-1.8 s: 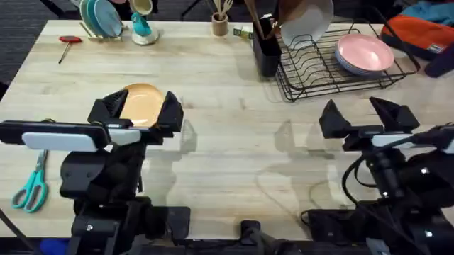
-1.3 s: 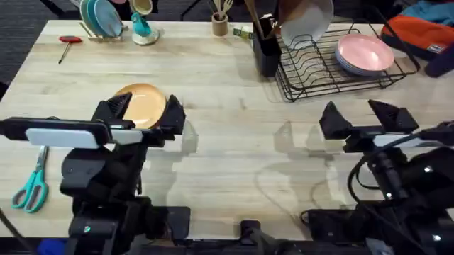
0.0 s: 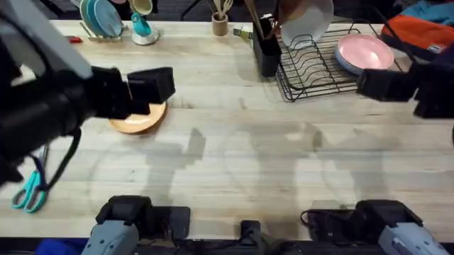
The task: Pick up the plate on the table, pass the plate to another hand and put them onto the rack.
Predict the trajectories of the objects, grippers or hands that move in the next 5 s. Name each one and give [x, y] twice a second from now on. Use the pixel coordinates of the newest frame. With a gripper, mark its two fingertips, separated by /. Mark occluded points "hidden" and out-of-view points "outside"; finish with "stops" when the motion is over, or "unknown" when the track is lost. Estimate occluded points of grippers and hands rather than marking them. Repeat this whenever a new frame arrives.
orange plate: [137, 108] [137, 108] [137, 108] [137, 108] [137, 108] [137, 108] [134, 109] [132, 109] [134, 109] [141, 103] [149, 91]
robot's left gripper: [113, 69]/[161, 71] [122, 68]/[167, 68] [110, 68]/[155, 67] [79, 89]/[120, 78] [66, 104]/[100, 86] [87, 121]/[116, 103] [93, 125]/[121, 108] [98, 122]/[118, 110] [107, 117]/[112, 113] [115, 114]/[115, 114] [118, 91]/[118, 91]
robot's right gripper: [364, 75]/[410, 78] [359, 68]/[404, 70] stops

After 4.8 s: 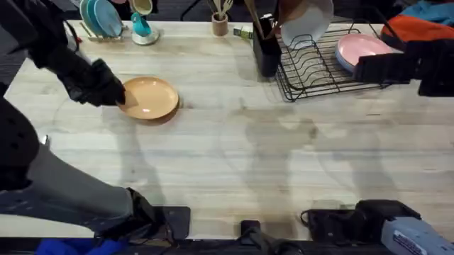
orange plate: [148, 98] [150, 81] [163, 59] [188, 48] [214, 47] [231, 49] [237, 50] [239, 51] [239, 52] [239, 54] [241, 56]
robot's left gripper: [119, 101]/[119, 101] [118, 80]/[118, 80] [127, 50]/[127, 50] [160, 37]/[160, 37] [178, 26]/[178, 26] [194, 27]/[194, 27] [201, 28]/[201, 28] [201, 29]/[201, 29] [201, 31]/[201, 31] stops
robot's right gripper: [358, 68]/[403, 71] [353, 70]/[396, 72] [346, 70]/[386, 73] [345, 70]/[385, 72] [346, 59]/[384, 66] [333, 29]/[355, 50] [297, 40]/[317, 64] [277, 48]/[298, 72] [274, 48]/[294, 71] [279, 57]/[287, 67] [277, 62]/[277, 62]

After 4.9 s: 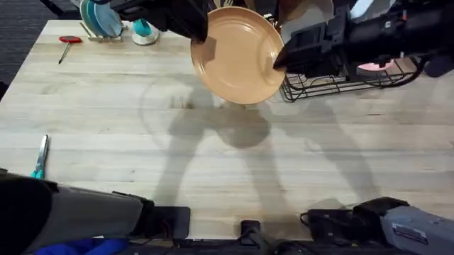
orange plate: [239, 55] [247, 59] [255, 62] [277, 59] [321, 47] [362, 32] [378, 14] [353, 5] [332, 9] [319, 25] [314, 32]
robot's left gripper: [201, 33]/[201, 33] [194, 36]/[208, 33] [189, 29]/[220, 21] [162, 1]/outside [160, 2]/outside [156, 3]/outside stops
robot's right gripper: [277, 61]/[278, 62] [278, 62]/[278, 62] [284, 59]/[284, 59] [311, 48]/[311, 48] [360, 24]/[360, 24] [417, 8]/[417, 8] outside outside outside outside [322, 14]/[322, 13]

